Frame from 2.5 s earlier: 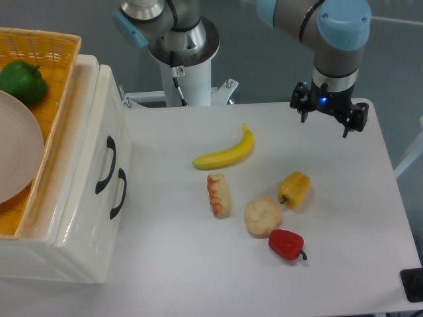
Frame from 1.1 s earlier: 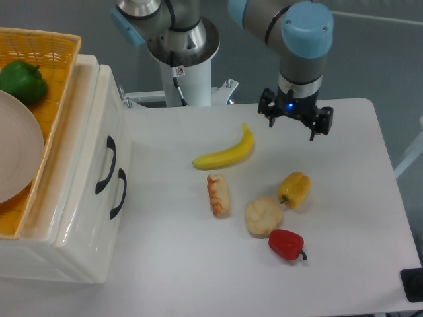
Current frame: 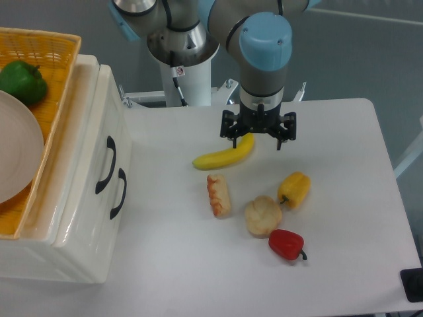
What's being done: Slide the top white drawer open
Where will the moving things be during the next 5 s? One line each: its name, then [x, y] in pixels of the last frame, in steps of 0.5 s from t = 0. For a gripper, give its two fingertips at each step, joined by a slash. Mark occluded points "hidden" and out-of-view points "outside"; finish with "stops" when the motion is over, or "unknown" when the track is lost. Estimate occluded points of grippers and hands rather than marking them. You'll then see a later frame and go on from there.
gripper: [275, 147]/[235, 145] [252, 154]/[211, 154] [226, 160]/[185, 163] [204, 175]/[163, 173] [186, 182]/[145, 177] [176, 180]/[135, 171] [170, 173]/[129, 168] [164, 173]/[123, 168] [155, 173]/[113, 168] stops

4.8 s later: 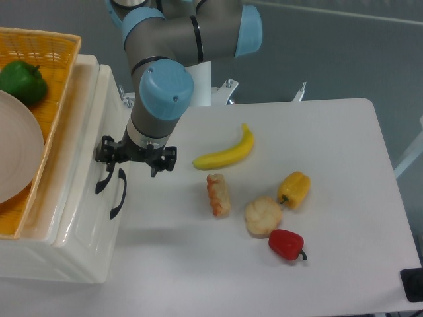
white drawer with black handle: [45, 164] [46, 164] [47, 164] [49, 164] [52, 164] [54, 164] [57, 164] [60, 164] [65, 164] [76, 164] [89, 164]
gripper: [151, 173]/[110, 168] [152, 174]/[111, 168] [153, 174]/[112, 168] [155, 174]/[114, 168] [159, 173]/[118, 167] [160, 174]/[119, 167] [165, 173]/[124, 167] [168, 173]/[127, 166] [173, 174]/[132, 167] [182, 175]/[141, 168] [197, 174]/[157, 168]

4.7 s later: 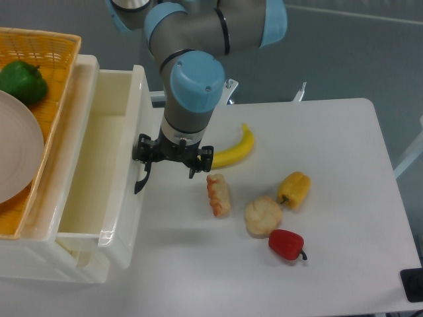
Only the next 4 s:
white drawer with black handle: [81, 164] [96, 164] [108, 164] [115, 164] [122, 164] [130, 165] [128, 166] [127, 167] [126, 168]
gripper: [189, 175]/[148, 168] [205, 174]/[164, 167] [216, 175]/[176, 168] [225, 174]/[185, 167] [231, 175]/[191, 168] [242, 177]/[202, 171] [244, 176]/[204, 171] [232, 182]/[193, 175] [241, 179]/[202, 173]

